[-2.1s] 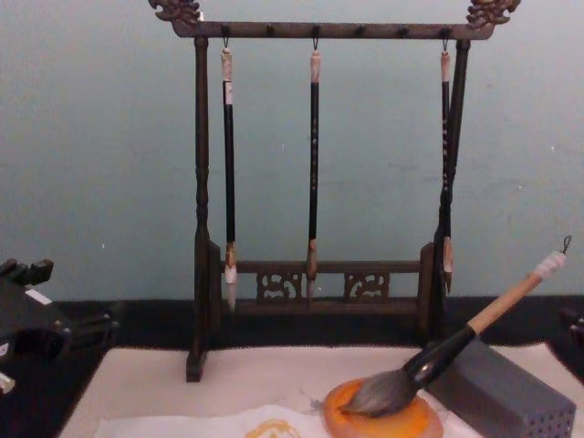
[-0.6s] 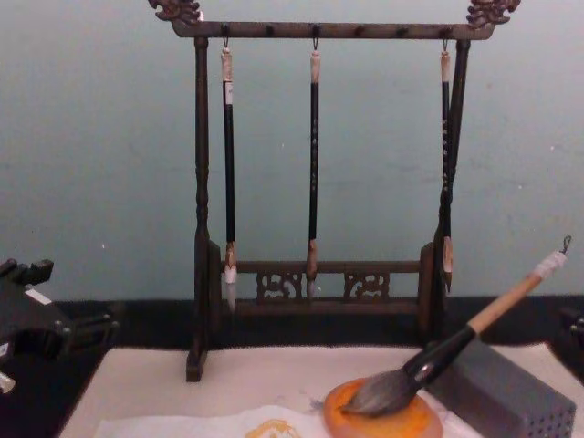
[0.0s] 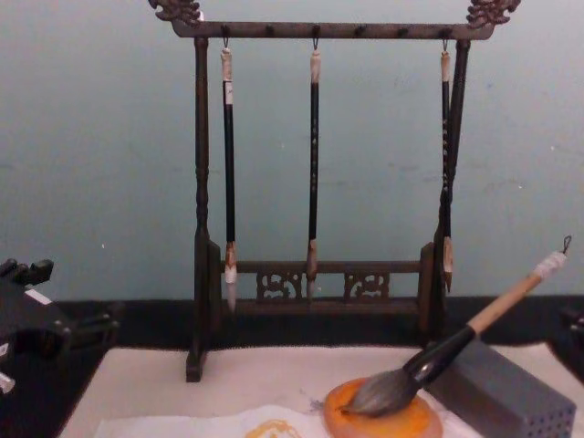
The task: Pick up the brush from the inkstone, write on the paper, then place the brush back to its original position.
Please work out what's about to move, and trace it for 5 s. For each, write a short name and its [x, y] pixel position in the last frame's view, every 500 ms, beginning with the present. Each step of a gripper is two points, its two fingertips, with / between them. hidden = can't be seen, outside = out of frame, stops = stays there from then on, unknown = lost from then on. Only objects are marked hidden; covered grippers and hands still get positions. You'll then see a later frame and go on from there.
robot's right gripper: [565, 310]/outside [564, 309]/outside [551, 308]/outside [544, 285]/outside [536, 267]/[582, 307] [511, 257]/[550, 309] [499, 257]/[533, 310] [489, 258]/[523, 309] [484, 259]/[518, 309] [486, 260]/[517, 306] [494, 272]/[509, 295]

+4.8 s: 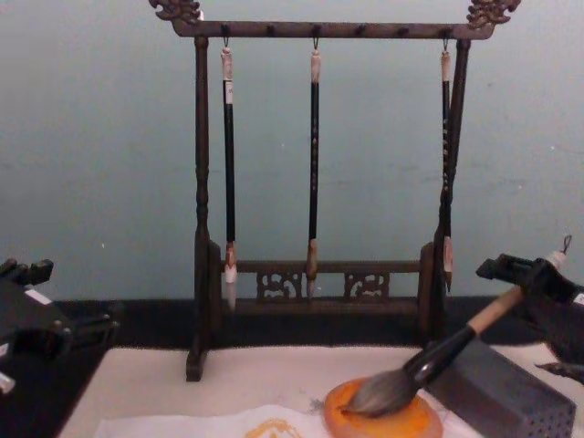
large calligraphy brush with wooden handle: [451, 347] [451, 347] [452, 345] [448, 295] [450, 277] [454, 268] [458, 258] [497, 297] [526, 335] [535, 357] [539, 370]
robot's right gripper: [490, 268]/[512, 299] [500, 280]/[507, 289] [500, 277]/[507, 286] [490, 223]/[496, 231] [462, 164]/[471, 167] [442, 161]/[453, 159] [449, 166]/[459, 162] [485, 192]/[494, 186] [506, 229]/[514, 220] [513, 250]/[520, 241] [517, 260]/[524, 250]

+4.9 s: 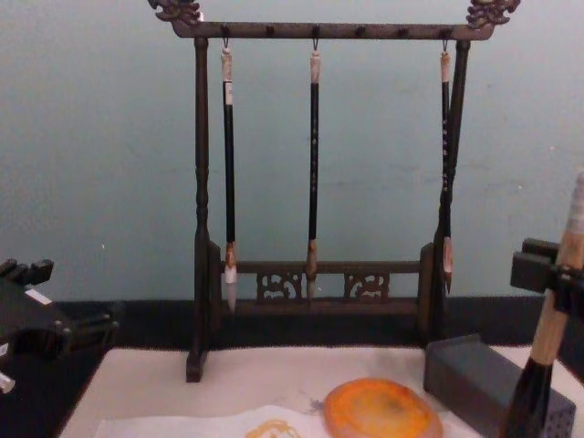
large calligraphy brush with wooden handle: [539, 367] [536, 385] [527, 374] [513, 364] [503, 355] [492, 343] [493, 322] [496, 279] [490, 242] [472, 244] [466, 266]
robot's right gripper: [517, 258]/[524, 248] [508, 281]/[515, 270] [503, 272]/[511, 262] [486, 262]/[494, 252] [475, 258]/[483, 249] [466, 249]/[474, 240] [462, 240]/[470, 231] [483, 187]/[492, 179] [503, 138]/[513, 137] [500, 146]/[507, 151] [516, 187]/[521, 196]

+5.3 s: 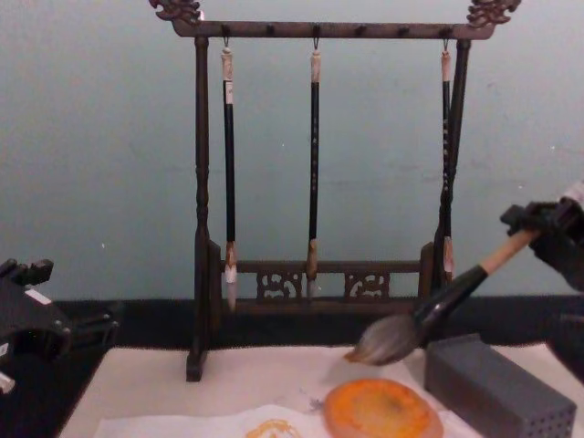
large calligraphy brush with wooden handle: [464, 286] [466, 310] [467, 326] [461, 334] [458, 342] [456, 346] [456, 346] [449, 353] stops
robot's right gripper: [516, 216]/[521, 226] [519, 250]/[524, 260] [519, 267]/[524, 277] [512, 275]/[516, 285] [508, 282]/[513, 292] [507, 286]/[513, 296] [507, 285]/[513, 296] [497, 272]/[517, 308] [493, 262]/[523, 318] [497, 261]/[527, 317] [520, 276]/[560, 327]

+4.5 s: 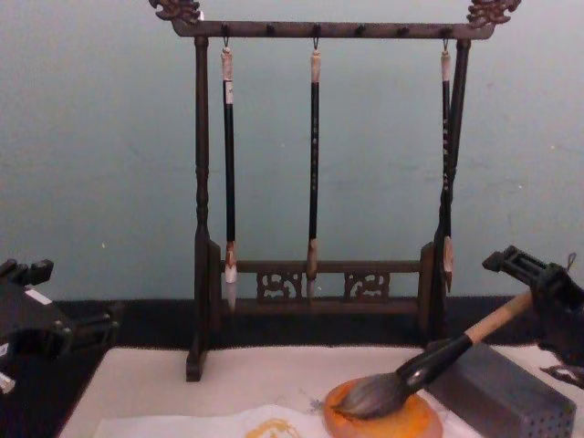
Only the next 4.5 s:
robot's right gripper: [497, 261]/[527, 317] [520, 276]/[560, 327] [489, 276]/[558, 285] [459, 310]/[533, 288] stops

